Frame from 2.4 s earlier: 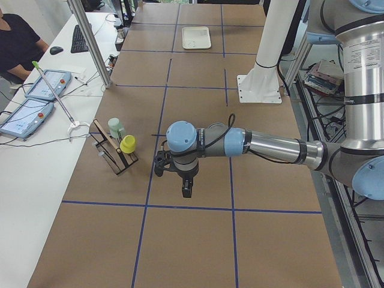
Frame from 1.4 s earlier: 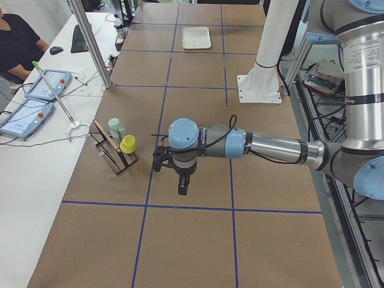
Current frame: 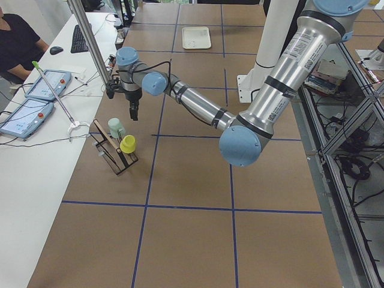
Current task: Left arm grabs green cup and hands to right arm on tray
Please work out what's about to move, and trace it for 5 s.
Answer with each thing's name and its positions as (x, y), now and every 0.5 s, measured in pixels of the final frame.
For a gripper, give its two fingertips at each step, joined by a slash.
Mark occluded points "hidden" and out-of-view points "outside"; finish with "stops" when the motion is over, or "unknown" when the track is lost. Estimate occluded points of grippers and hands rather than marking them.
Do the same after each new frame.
pale green cup: (116, 128) (116, 128) (116, 128) (116, 128) (116, 128) (116, 128) (115, 126) (118, 120) (128, 109) (137, 98) hidden
robot's left gripper: (137, 121)/(138, 106) (119, 122)/(120, 109) (115, 126)/(117, 114) (115, 127)/(118, 115) (116, 129)/(118, 117) (117, 130)/(119, 119) (117, 131)/(119, 122) (114, 124)/(116, 114) (122, 114)/(124, 105) (134, 106)/(135, 95) (159, 86)/(158, 75)
robot's right gripper: (204, 3)/outside (204, 3)/outside (205, 4)/outside (205, 4)/(202, 0) (205, 5)/(203, 1) (205, 5)/(202, 1) (205, 5)/(202, 1) (205, 5)/(203, 1) (205, 6)/(203, 2) (204, 8)/(201, 4) (199, 17)/(197, 14)

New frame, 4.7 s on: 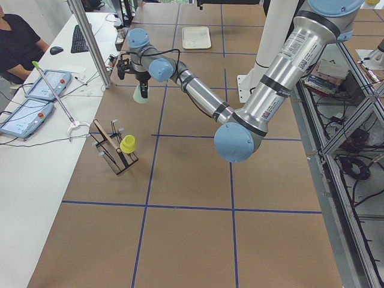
pale green cup: (141, 94) hidden hidden hidden hidden (220, 30) (222, 28) stops
robot's left gripper: (145, 98)/(145, 87) (168, 78)/(166, 67) (181, 65)/(178, 54) (201, 48)/(196, 37) (216, 40)/(212, 30) (225, 38)/(223, 28) (226, 36)/(224, 26) (227, 36)/(225, 26) (226, 35)/(224, 25) stops
robot's right gripper: (202, 10)/(199, 7) (198, 21)/(197, 20) (201, 24)/(201, 28) (207, 15)/(206, 24) (214, 7)/(213, 21) (220, 9)/(220, 24) (219, 11)/(219, 26) (220, 12)/(220, 27) (221, 18)/(221, 25) (222, 21)/(222, 23) (222, 22)/(222, 22)

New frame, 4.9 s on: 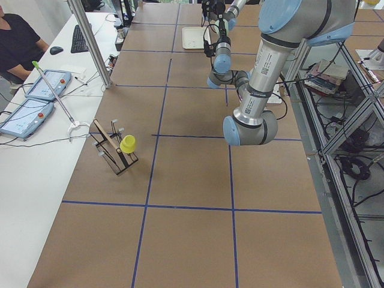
pale green cup: (222, 26) (217, 27) (208, 28) (196, 29) (195, 26) (196, 26) (195, 29) (195, 32) stops
robot's left gripper: (226, 38)/(223, 23) (222, 40)/(220, 25) (209, 50)/(206, 35) (192, 70)/(187, 56) (181, 91)/(179, 77) (176, 106)/(177, 94) (175, 116)/(178, 105) (175, 118)/(178, 107) (177, 128)/(180, 117) (172, 145)/(179, 131) (167, 175)/(177, 157)
robot's right gripper: (222, 22)/(222, 22) (219, 22)/(219, 22) (204, 24)/(204, 24) (194, 26)/(194, 27) (195, 25)/(195, 25) (196, 27)/(196, 27) (194, 31)/(194, 30) (195, 32)/(194, 30) (196, 26)/(195, 21) (197, 12)/(196, 7) (202, 5)/(201, 1)

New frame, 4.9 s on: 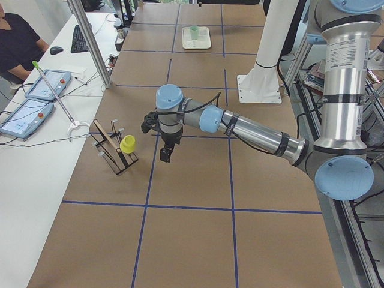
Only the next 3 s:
robot's left gripper: (168, 163)/(177, 146) (176, 197)/(183, 177) (184, 206)/(188, 184) (185, 206)/(188, 184) (181, 205)/(185, 183) (180, 206)/(183, 184) (187, 208)/(189, 186)

